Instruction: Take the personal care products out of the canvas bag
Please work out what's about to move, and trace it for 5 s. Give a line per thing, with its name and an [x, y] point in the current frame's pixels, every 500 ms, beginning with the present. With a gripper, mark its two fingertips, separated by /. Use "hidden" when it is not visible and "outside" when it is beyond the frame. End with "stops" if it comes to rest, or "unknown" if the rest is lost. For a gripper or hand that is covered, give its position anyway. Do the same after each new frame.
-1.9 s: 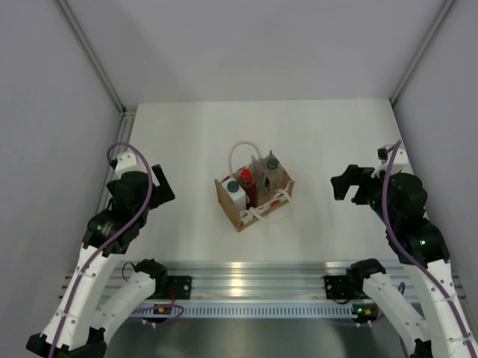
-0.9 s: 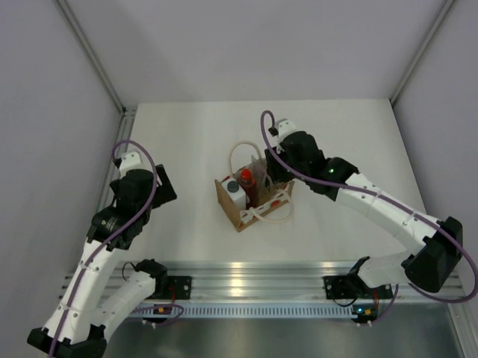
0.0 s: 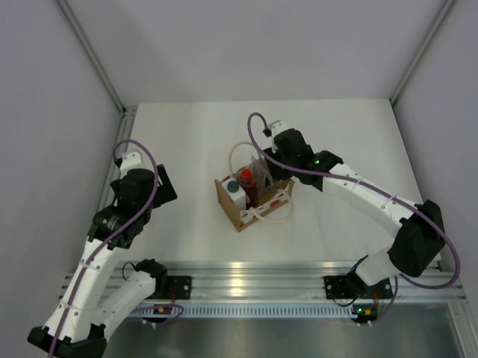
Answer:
clear bottle with dark cap: [272, 178] [272, 178] [272, 178] [272, 178] [272, 178] [272, 178] [272, 178] [274, 178] [279, 176] [283, 169] [297, 151]
right gripper: [270, 178]/[287, 175] [268, 178]/[284, 172] [268, 178]/[284, 172] [268, 180]/[285, 174] [267, 183]/[283, 177] [267, 184]/[282, 177] [266, 183]/[281, 177] [268, 183]/[283, 177] [273, 180]/[288, 174] [276, 172]/[292, 167] [292, 153]/[308, 149]

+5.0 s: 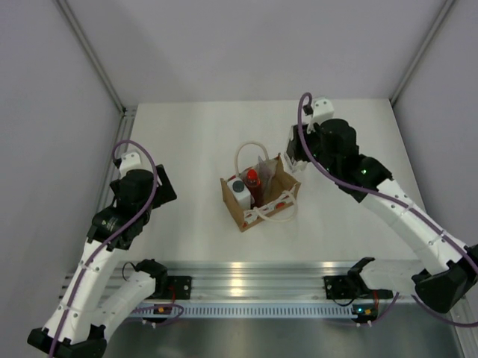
clear bottle with dark cap: [297, 151] [335, 152] [335, 167] [335, 173] [335, 173] [335, 173] hidden [335, 173] stops
left gripper: [159, 166]/[112, 183] [157, 167]/[110, 185] [159, 166]/[112, 184] [180, 170]/[139, 186] [215, 180]/[192, 193] [228, 189]/[219, 196] [231, 196]/[226, 199] stops
right gripper: [292, 153]/[308, 148] [329, 152]/[345, 153] [329, 167]/[344, 168] [337, 158]/[353, 164] [329, 161]/[346, 166] [317, 166]/[336, 170] [274, 173]/[294, 172] [268, 176]/[280, 174] [264, 175]/[274, 172] [262, 172]/[268, 169] [266, 167]/[270, 165]

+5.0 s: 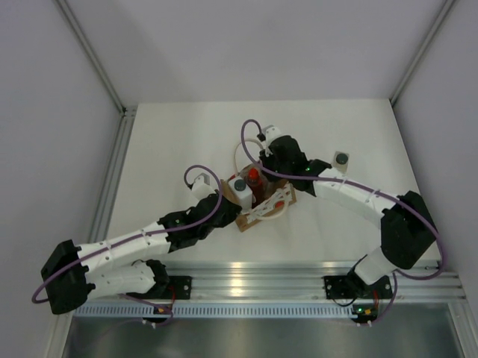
silver squeeze tube: [266, 175] [270, 160] [313, 125] [301, 139] [297, 137] stops
right gripper: [266, 167]/[270, 165] [270, 151]/[275, 149] [317, 121]/[322, 123] [299, 131]/[304, 132] [294, 132]/[303, 133] [293, 133]/[307, 133] [282, 144]/[299, 143] [258, 176]/[275, 173] [253, 180]/[269, 176] [252, 182]/[266, 178] [252, 184]/[265, 180]

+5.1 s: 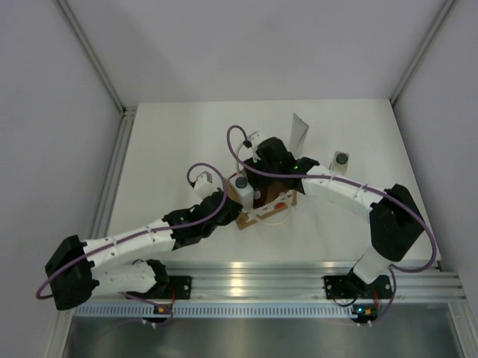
red bottle: [258, 188] [268, 182] [296, 169] [345, 159] [361, 179] [354, 182] stops
right gripper: [252, 184]/[264, 181] [262, 178]/[274, 174] [291, 161]/[304, 161] [341, 150]/[355, 154] [358, 169]/[371, 173] [352, 171]/[364, 176] [347, 166]/[362, 172] [341, 154]/[358, 163] [272, 181]/[291, 179] [245, 193]/[262, 187] [239, 193]/[255, 187]

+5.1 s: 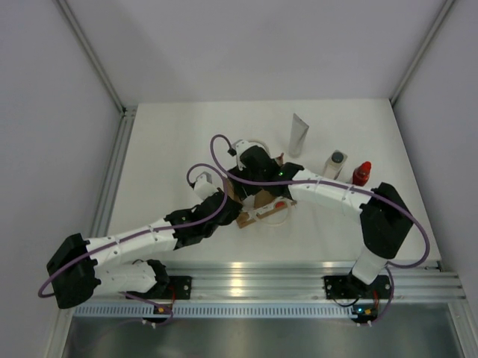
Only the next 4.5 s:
white bottle with dark cap: [245, 195] [248, 192] [251, 187] [273, 167] [311, 164] [320, 190] [315, 199] stops
left gripper: [232, 196]/[228, 199] [232, 196]/[227, 199] [231, 196]/[226, 199] [229, 192]/[222, 197] [229, 180]/[210, 192] [225, 170]/[191, 186] [208, 161]/[168, 177] [171, 155]/[127, 177] [151, 167]/[101, 187] [141, 173]/[91, 193]
right gripper: [238, 192]/[253, 186] [240, 190]/[256, 184] [243, 185]/[259, 179] [268, 164]/[285, 161] [308, 163]/[325, 164] [314, 191]/[331, 191] [308, 200]/[326, 200] [314, 195]/[334, 196] [337, 196]/[356, 199] [349, 200]/[368, 206]

